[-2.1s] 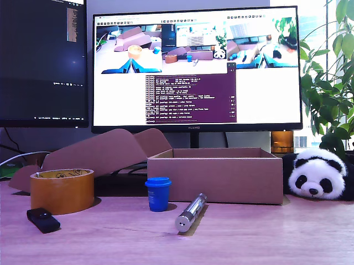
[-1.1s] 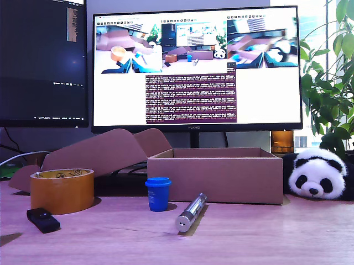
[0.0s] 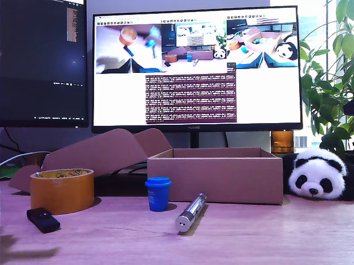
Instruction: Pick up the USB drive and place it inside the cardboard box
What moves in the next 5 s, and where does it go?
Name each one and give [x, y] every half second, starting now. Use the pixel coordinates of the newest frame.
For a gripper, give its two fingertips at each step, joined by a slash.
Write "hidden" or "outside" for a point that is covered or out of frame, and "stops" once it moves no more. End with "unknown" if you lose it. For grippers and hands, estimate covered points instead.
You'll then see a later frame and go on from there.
black USB drive: [43, 220] [43, 220] [43, 220] [43, 220] [43, 220] [43, 220] [37, 223] [30, 226] [26, 229] [43, 233] [94, 217]
left gripper: outside outside [44, 184]/[78, 169] [28, 194]/[64, 181] [22, 211]/[57, 199] [29, 227]/[63, 215] [25, 234]/[54, 224] [19, 238]/[41, 231] [14, 242]/[31, 238] [26, 244]/[40, 241] [76, 228]/[87, 225]

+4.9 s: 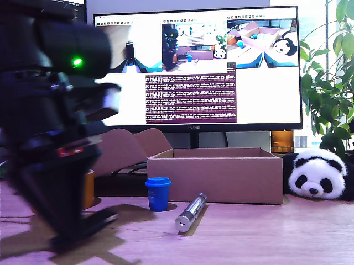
black USB drive: [84, 230] [133, 168] [176, 133] [219, 98] [232, 109] [233, 134] [209, 166] hidden hidden hidden hidden
left gripper: [66, 241]/[77, 238] [117, 176]/[125, 173] [165, 144]/[172, 142] [213, 112]/[220, 111] [228, 121]/[234, 120] [227, 142]/[233, 140] [201, 174]/[209, 171] [203, 177]/[218, 172] [198, 178]/[212, 174] [207, 103]/[215, 100] [179, 65]/[183, 63]
right gripper: outside outside outside [323, 87]/[324, 82] [323, 86]/[324, 81] [323, 86]/[324, 81] [323, 86]/[324, 81] [323, 87]/[324, 81] [324, 88]/[324, 83] [329, 97]/[329, 92] outside

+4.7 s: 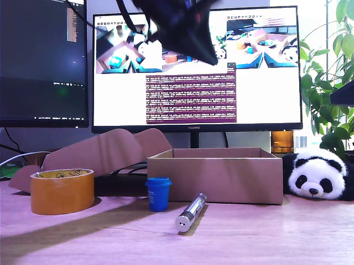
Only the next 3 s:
left gripper: [213, 65]/[217, 63] [156, 66]/[161, 64] [100, 66]/[104, 64] [45, 67]/[49, 65] [15, 67]/[19, 65] outside outside

